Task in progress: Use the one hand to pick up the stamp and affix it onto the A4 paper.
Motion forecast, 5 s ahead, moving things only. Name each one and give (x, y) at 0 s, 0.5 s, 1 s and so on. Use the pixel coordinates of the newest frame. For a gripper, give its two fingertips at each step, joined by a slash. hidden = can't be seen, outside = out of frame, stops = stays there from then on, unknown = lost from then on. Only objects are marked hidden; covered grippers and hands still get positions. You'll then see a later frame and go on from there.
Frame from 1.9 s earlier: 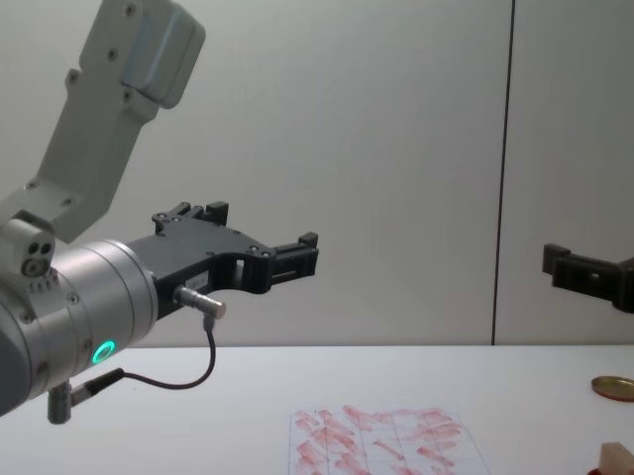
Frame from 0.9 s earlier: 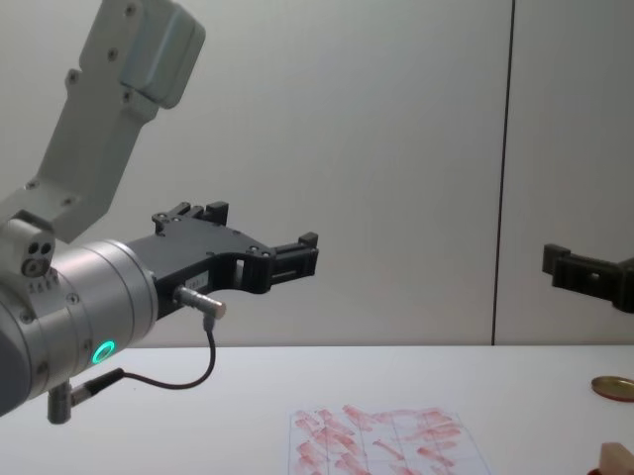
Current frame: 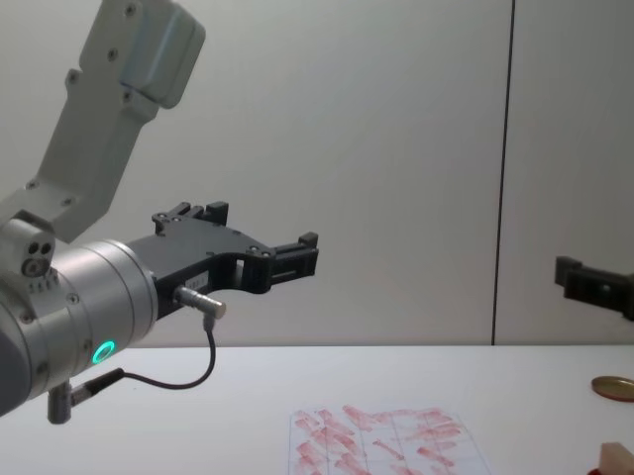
wooden stamp: (618, 465) (618, 465) (618, 465) (618, 465) (618, 465) (618, 465) (618, 467) (625, 468) (621, 420) (563, 371) (499, 364)
right gripper: (562, 270)/(632, 255) (593, 330)/(632, 316) (604, 394)/(632, 378) (600, 418)/(632, 401) (596, 441)/(632, 424) (592, 465)/(632, 447) (601, 473)/(632, 462) (612, 473)/(632, 469) (605, 424)/(631, 419) (547, 377)/(575, 370) (484, 370)/(511, 363)

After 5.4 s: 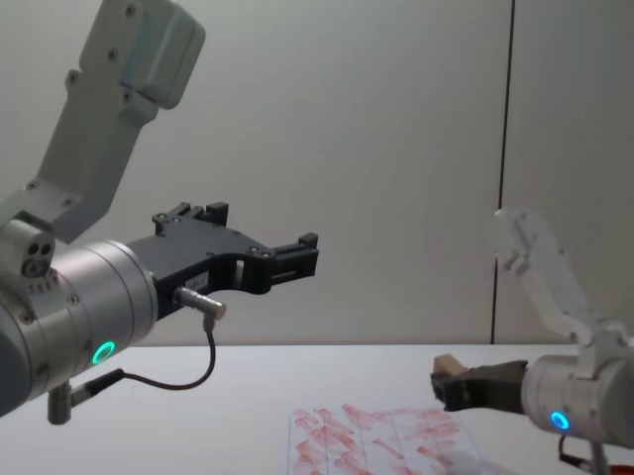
wooden stamp: (451, 379) (437, 406) (423, 432) (417, 450) (421, 451) (418, 416) (419, 330) (465, 294) (523, 325) (573, 379) (623, 433)
right gripper: (438, 385)/(464, 378) (424, 412)/(450, 405) (410, 440)/(436, 431) (404, 458)/(430, 449) (408, 459)/(434, 450) (405, 422)/(430, 414) (405, 335)/(430, 329) (450, 297)/(476, 293) (510, 329)/(532, 324) (562, 384)/(578, 378) (615, 438)/(625, 432)

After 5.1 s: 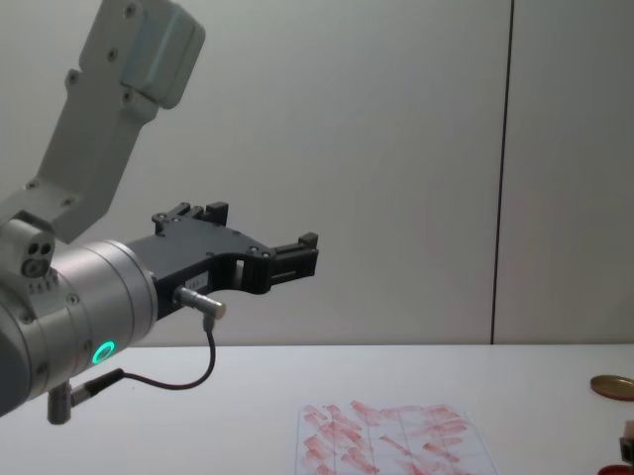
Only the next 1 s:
wooden stamp: (632, 443) (632, 459) (632, 463)
right gripper: (625, 449)/(632, 442) (599, 442)/(632, 428) (591, 388)/(632, 374)

